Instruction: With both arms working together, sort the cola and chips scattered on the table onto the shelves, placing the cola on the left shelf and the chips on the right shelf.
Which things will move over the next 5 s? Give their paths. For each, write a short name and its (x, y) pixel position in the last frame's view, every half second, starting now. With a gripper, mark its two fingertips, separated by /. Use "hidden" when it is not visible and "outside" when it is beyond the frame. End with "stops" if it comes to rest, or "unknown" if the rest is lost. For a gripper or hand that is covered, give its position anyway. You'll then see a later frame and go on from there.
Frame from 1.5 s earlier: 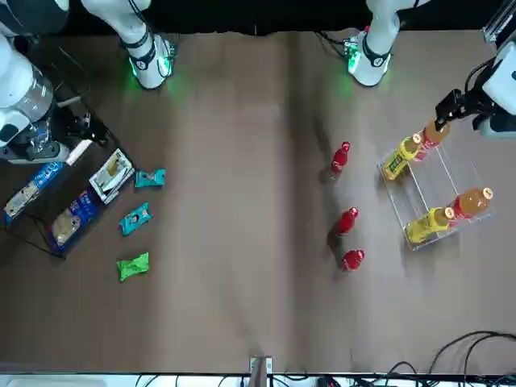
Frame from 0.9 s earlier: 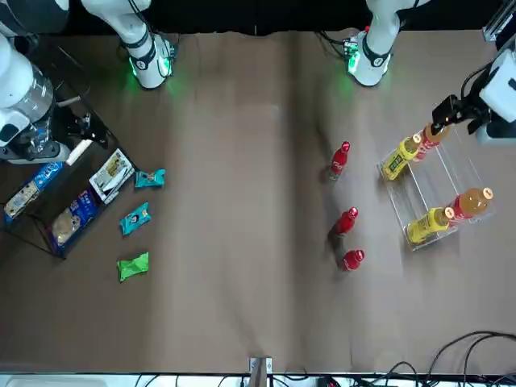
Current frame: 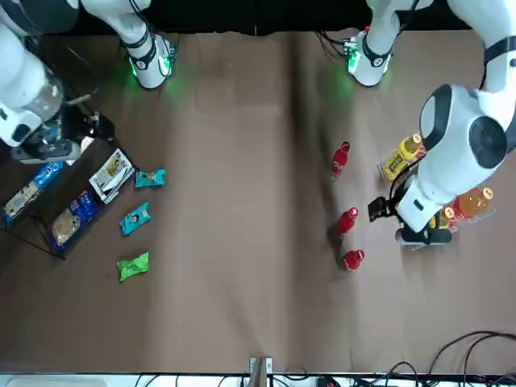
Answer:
red cola bottle: (352, 260) (352, 260) (352, 260) (352, 260) (352, 260) (356, 257) (379, 242) (424, 216) (454, 189) (468, 157) (467, 144)
green snack packet: (133, 266) (133, 266) (133, 266) (133, 266) (133, 266) (133, 266) (133, 266) (134, 266) (135, 269) (131, 259) (119, 243)
left gripper: (115, 127)/(110, 140) (123, 166)/(120, 177) (132, 205)/(129, 215) (140, 240)/(136, 248) (141, 256)/(135, 265) (136, 267)/(129, 277) (135, 270)/(129, 281) (135, 272)/(130, 281) (131, 273)/(126, 281) (125, 263)/(121, 271) (112, 248)/(107, 256)
right gripper: (371, 205)/(371, 221) (363, 220)/(363, 236) (355, 235)/(354, 250) (349, 247)/(347, 262) (350, 247)/(350, 262) (357, 246)/(360, 257) (381, 233)/(384, 243) (432, 204)/(435, 216) (468, 175)/(470, 188) (483, 141)/(486, 153) (481, 129)/(485, 140)

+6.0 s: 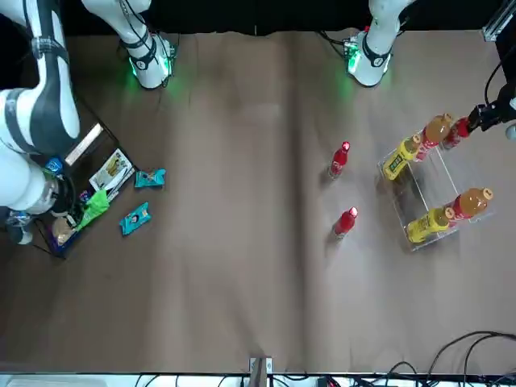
green snack packet: (91, 210) (48, 175) (6, 140) hidden hidden hidden hidden hidden hidden hidden hidden
left gripper: (82, 215)/(76, 225) outside outside outside outside outside outside outside outside (90, 192)/(82, 205) (107, 201)/(103, 216)
right gripper: (472, 115)/(476, 125) (468, 119)/(470, 131) (464, 123)/(464, 138) (450, 137)/(450, 153) (438, 147)/(438, 164) (421, 158)/(420, 174) (403, 170)/(403, 184) (385, 181)/(386, 195) (375, 191)/(377, 205) (368, 202)/(370, 215) (357, 207)/(358, 221)

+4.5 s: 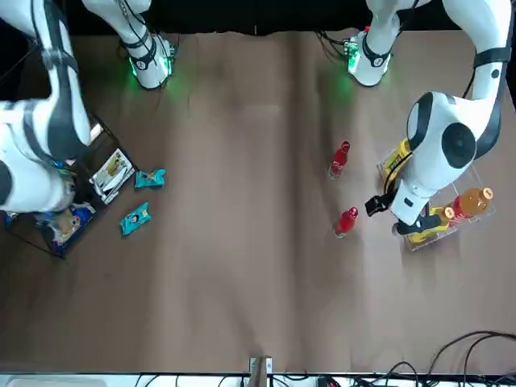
red cola bottle: (346, 223) (346, 223) (346, 223) (346, 223) (346, 223) (346, 223) (350, 223) (355, 223) (389, 197) (441, 158) (467, 146)
teal snack packet: (135, 219) (135, 219) (135, 219) (135, 218) (136, 218) (136, 217) (110, 194) (82, 169) (37, 139) hidden hidden
left gripper: (90, 192)/(82, 205) (108, 202)/(105, 216) (125, 212)/(127, 228) (137, 220)/(142, 235) (137, 220)/(141, 233) (137, 221)/(140, 231) (111, 198)/(115, 207) (84, 173)/(88, 183) (38, 142)/(43, 152) outside outside
right gripper: (368, 202)/(369, 216) (356, 208)/(357, 222) (345, 213)/(346, 228) (338, 216)/(339, 230) (339, 214)/(341, 225) (341, 211)/(344, 220) (345, 211)/(349, 220) (350, 211)/(353, 221) (386, 184)/(390, 194) (449, 142)/(452, 153) (482, 125)/(484, 138)

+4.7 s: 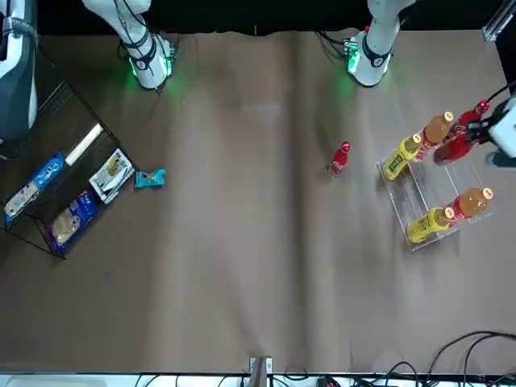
red cola bottle: (457, 148) (471, 145) (479, 148) stops
teal snack packet: (150, 178) (150, 178) (150, 178) (150, 178) (150, 178) (150, 178) (150, 178) (151, 178) (150, 176) (142, 168) (134, 160)
left gripper: outside outside outside (73, 148)/(67, 162) (91, 157)/(86, 171) (124, 174)/(123, 189) (134, 176)/(133, 190) (142, 177)/(142, 190) (148, 177)/(149, 189) (140, 172)/(142, 183) (132, 167)/(134, 177)
right gripper: (469, 129)/(472, 141) (488, 124)/(491, 137) (497, 126)/(500, 140) (495, 129)/(497, 143) (464, 131)/(466, 146) (410, 134)/(410, 149) (381, 135)/(382, 149) (355, 137)/(355, 149) (332, 139)/(332, 149) stops

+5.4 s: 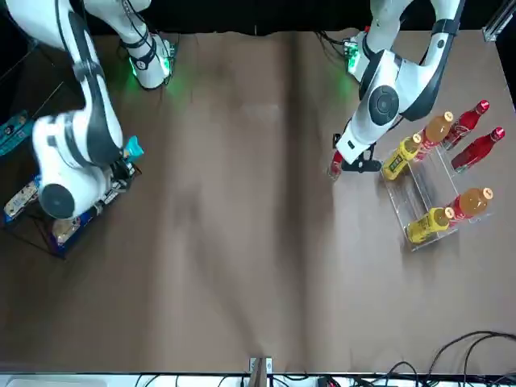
red cola bottle: (339, 160) (339, 160) (339, 160) (340, 161) (343, 161) (357, 161) (420, 154) (476, 151) (501, 157) (507, 160) (501, 168)
teal snack packet: (127, 154) (89, 139) (51, 123) (29, 111) (38, 106) (46, 102) (46, 102) (46, 102) hidden hidden hidden
left gripper: (125, 163)/(128, 173) (87, 146)/(91, 155) (49, 129)/(54, 138) (26, 116)/(31, 125) (33, 111)/(38, 121) (43, 111)/(46, 123) (62, 134)/(60, 148) (83, 161)/(77, 175) (103, 189)/(99, 202) (108, 182)/(104, 195) (106, 160)/(102, 172)
right gripper: (335, 138)/(337, 148) (335, 138)/(337, 149) (335, 139)/(337, 149) (335, 140)/(338, 150) (337, 141)/(340, 151) (353, 139)/(355, 149) (422, 126)/(425, 138) (478, 116)/(481, 129) outside outside outside

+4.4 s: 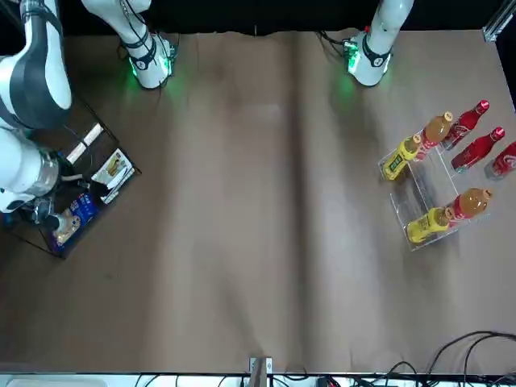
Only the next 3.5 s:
red cola bottle: (508, 159) (502, 166) (496, 174) (492, 180) stops
left gripper: (109, 187)/(104, 199) (106, 164)/(102, 176) (104, 142)/(100, 154) (101, 123)/(98, 135) stops
right gripper: outside outside outside (494, 159)/(495, 171) (455, 154)/(457, 168) (431, 142)/(433, 159) (444, 111)/(444, 129) (434, 105)/(434, 123)

